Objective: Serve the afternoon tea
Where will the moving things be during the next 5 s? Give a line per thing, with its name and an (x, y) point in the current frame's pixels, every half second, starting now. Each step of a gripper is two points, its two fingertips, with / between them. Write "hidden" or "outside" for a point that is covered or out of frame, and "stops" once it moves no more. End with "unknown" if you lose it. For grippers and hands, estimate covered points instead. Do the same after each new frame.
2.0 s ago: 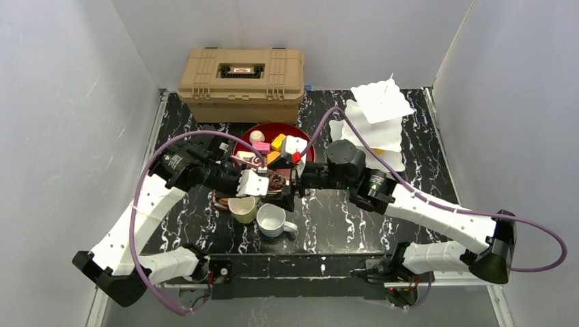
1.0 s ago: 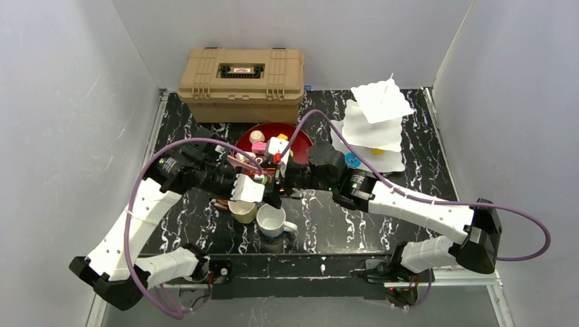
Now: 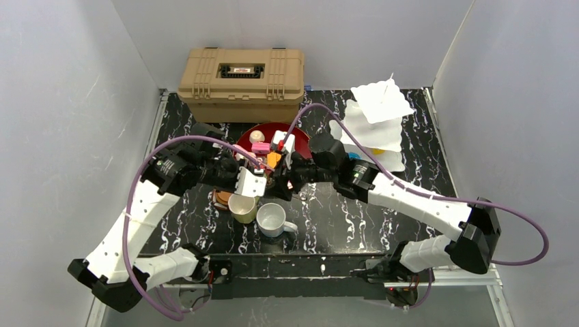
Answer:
pink-tipped tongs: (264, 172) (273, 169) (275, 174) (277, 179) (281, 183) (290, 184) (298, 181) (302, 179) (303, 176) (305, 172) (309, 167)
robot's left gripper: (251, 180)/(251, 183) (254, 185)/(254, 187) (260, 191)/(259, 193) (260, 193)/(260, 194) (260, 181)/(260, 192) (250, 133)/(259, 166) (208, 109)/(232, 129) (199, 126)/(224, 136) (177, 137)/(205, 142) (138, 148)/(171, 152) (139, 153)/(172, 156)
robot's right gripper: (264, 191)/(269, 175) (277, 193)/(285, 168) (278, 193)/(285, 165) (269, 196)/(274, 170) (268, 193)/(271, 180) (285, 194)/(289, 188) (295, 187)/(301, 182) (298, 184)/(306, 179) (299, 181)/(306, 177) (298, 179)/(305, 176) (309, 168)/(316, 166)

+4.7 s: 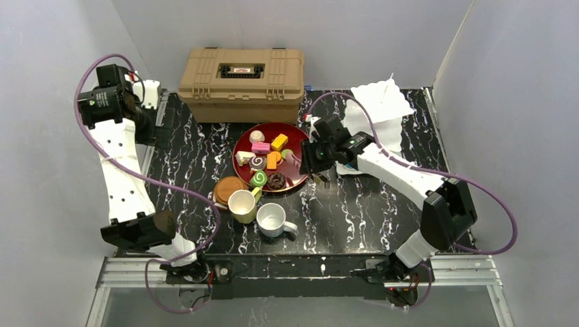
pink-tipped tongs: (307, 170) (311, 165) (307, 160) (298, 154) (294, 157) (294, 166) (294, 172) (292, 174) (291, 177) (293, 183) (296, 189)
robot's left gripper: (133, 144)/(167, 147) (145, 156)/(177, 160) (159, 153)/(189, 155) (167, 156)/(195, 157) (170, 158)/(196, 159) stops
robot's right gripper: (300, 172)/(307, 170) (314, 169)/(321, 167) (299, 164)/(307, 162) (288, 155)/(296, 153) (288, 155)/(296, 153) (294, 168)/(302, 166) (290, 183)/(297, 180) (287, 187)/(298, 183) (286, 183)/(297, 178) (288, 187)/(301, 182) (291, 195)/(306, 189)

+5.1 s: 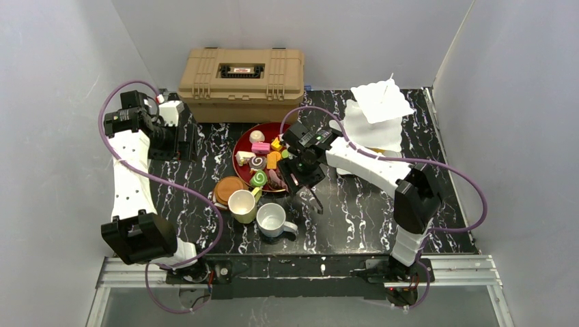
pink-tipped tongs: (296, 190) (296, 198) (295, 199) (295, 199) (295, 198) (296, 195) (297, 193) (300, 190) (306, 187) (311, 185) (313, 185)
robot's left gripper: (170, 159)/(197, 160) (171, 159)/(198, 159) (170, 159)/(197, 160) (169, 158)/(196, 159) (169, 159)/(196, 159) (167, 157)/(195, 157) (168, 158)/(195, 160) (182, 164)/(206, 168) (220, 185)/(236, 201) (234, 192)/(240, 198) (231, 195)/(232, 196)
robot's right gripper: (291, 195)/(307, 188) (291, 202)/(310, 193) (299, 205)/(320, 195) (290, 202)/(312, 193) (289, 208)/(310, 199) (295, 205)/(310, 199) (304, 202)/(311, 197) (291, 201)/(298, 195) (308, 198)/(315, 194) stops

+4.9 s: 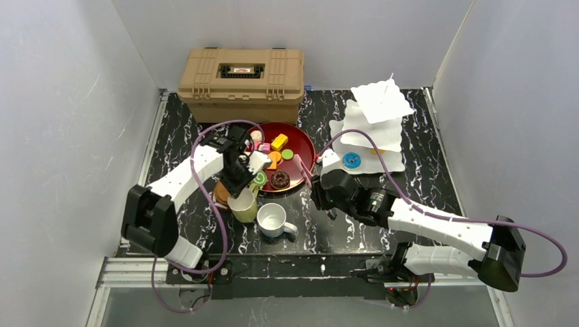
pink-tipped tongs: (313, 184) (312, 187) (310, 186) (315, 184) (319, 183) (321, 183) (315, 182) (303, 182) (290, 182) (287, 181) (285, 179)
yellow mug: (243, 205) (210, 192) (200, 187) (200, 188) (197, 188) (193, 186) hidden hidden hidden hidden hidden
white and blue mug: (273, 220) (273, 220) (273, 220) (273, 220) (260, 218) (242, 214) (230, 209) (224, 204) (217, 198) stops
stack of wooden coasters: (230, 192) (214, 175) (210, 171) hidden hidden (210, 171) hidden hidden hidden hidden hidden
robot's left gripper: (234, 195)/(235, 196) (198, 181)/(200, 182) (189, 162)/(206, 180) (239, 186)/(252, 208) (258, 205)/(267, 220) (247, 208)/(248, 210) (211, 189)/(212, 191) (218, 173)/(232, 193) (232, 166)/(241, 193) (266, 163)/(262, 193) (270, 173)/(268, 187)
robot's right gripper: (312, 195)/(319, 191) (310, 197)/(317, 194) (309, 198)/(317, 194) (313, 193)/(321, 190) (317, 190)/(326, 187) (319, 192)/(328, 189) (316, 195)/(325, 192) (304, 194)/(313, 191) (291, 195)/(300, 191) (276, 192)/(285, 189) (273, 197)/(281, 194)

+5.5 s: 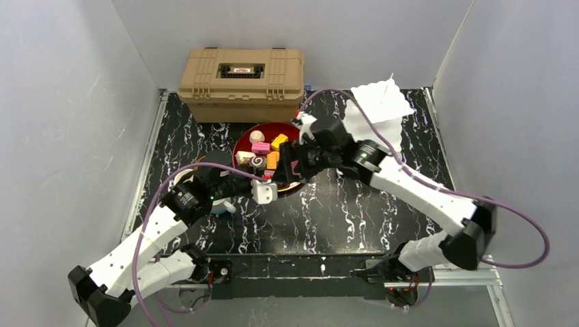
pink-tipped tongs: (282, 177) (280, 161) (285, 166) (287, 169) (290, 172) (292, 174) (292, 174) (290, 173) (289, 172) (293, 177) (288, 183)
robot's left gripper: (265, 169)/(265, 176) (258, 162)/(260, 168) (259, 161)/(261, 167) (260, 161)/(263, 168) (263, 162)/(266, 168) (259, 163)/(262, 171) (264, 168)/(266, 174) (261, 167)/(264, 174) (259, 165)/(262, 172) (253, 147)/(267, 178) (230, 144)/(252, 167)
robot's right gripper: (273, 178)/(293, 171) (280, 169)/(301, 164) (268, 161)/(291, 157) (259, 158)/(278, 156) (266, 160)/(278, 159) (273, 158)/(286, 156) (270, 162)/(283, 160) (265, 162)/(283, 159) (265, 161)/(278, 159) (278, 163)/(292, 159) (279, 166)/(293, 159)

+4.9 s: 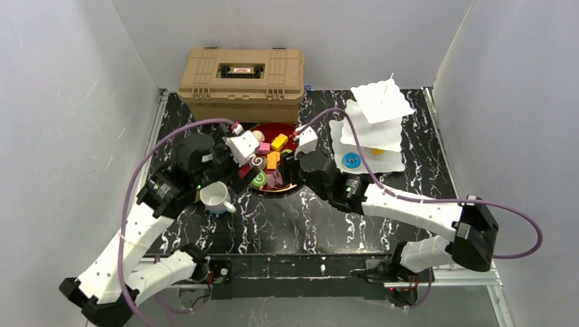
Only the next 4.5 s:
pink-tipped tongs: (288, 183) (289, 182) (288, 181) (288, 180) (285, 179) (284, 171) (290, 164) (295, 158) (334, 141) (360, 143)
orange cake piece: (272, 161) (272, 161) (272, 161) (272, 161) hidden (269, 157) (270, 156) (274, 149) (314, 126) (343, 125)
robot's left gripper: (234, 146)/(254, 172) (221, 142)/(245, 161) (214, 138)/(240, 154) (214, 137)/(240, 152) stops
robot's right gripper: (278, 165)/(293, 159) (276, 160)/(292, 153) (274, 161)/(291, 152) (273, 163)/(292, 154) (273, 164)/(291, 155) (278, 164)/(288, 158) (280, 163)/(289, 158) (285, 150)/(294, 145) (324, 134)/(335, 130) (354, 138)/(366, 136)

